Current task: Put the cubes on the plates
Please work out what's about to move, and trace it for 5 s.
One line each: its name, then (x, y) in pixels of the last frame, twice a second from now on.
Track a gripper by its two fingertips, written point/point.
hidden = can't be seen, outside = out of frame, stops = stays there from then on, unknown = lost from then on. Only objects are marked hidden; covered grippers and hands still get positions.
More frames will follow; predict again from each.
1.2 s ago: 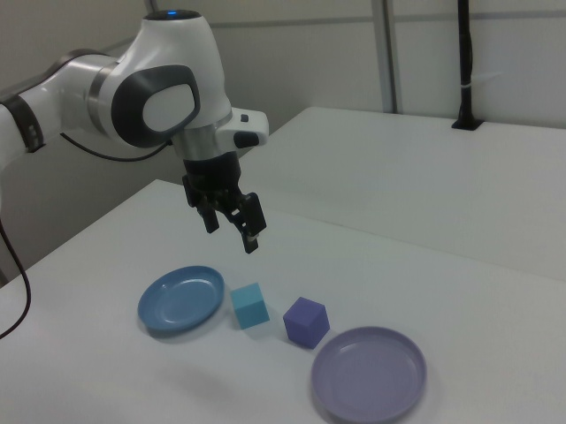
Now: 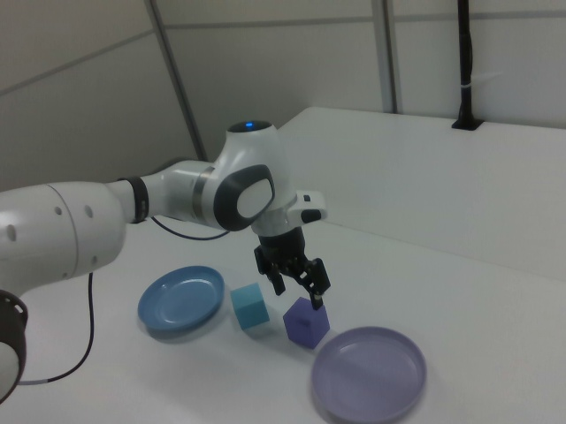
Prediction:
purple cube: (306, 322) (308, 323) (309, 323) (316, 326) (343, 337) (360, 347) (362, 355) (365, 362) (366, 367) stops
gripper: (318, 307)/(284, 294) (314, 318)/(281, 307) (322, 329)/(290, 318) (321, 331)/(299, 324) (344, 322)/(321, 313) (379, 378)/(352, 365) (377, 363)/(336, 348) (329, 317)/(288, 307) (251, 304)/(232, 286) (230, 304)/(226, 280) (244, 315)/(239, 293)

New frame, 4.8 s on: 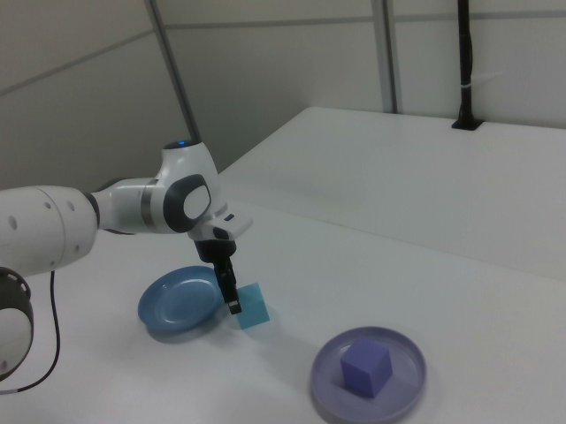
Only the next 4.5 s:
light blue cube: (249, 306) (249, 306) (233, 287) (203, 286) (168, 303) stops
gripper: (238, 313)/(234, 290) (252, 317)/(246, 297) (252, 295)/(247, 281) (190, 284)/(181, 274) (179, 295)/(165, 282) (179, 277)/(157, 269) (257, 273)/(224, 261) (284, 273)/(248, 259) (280, 270)/(244, 256) (279, 271)/(243, 257)

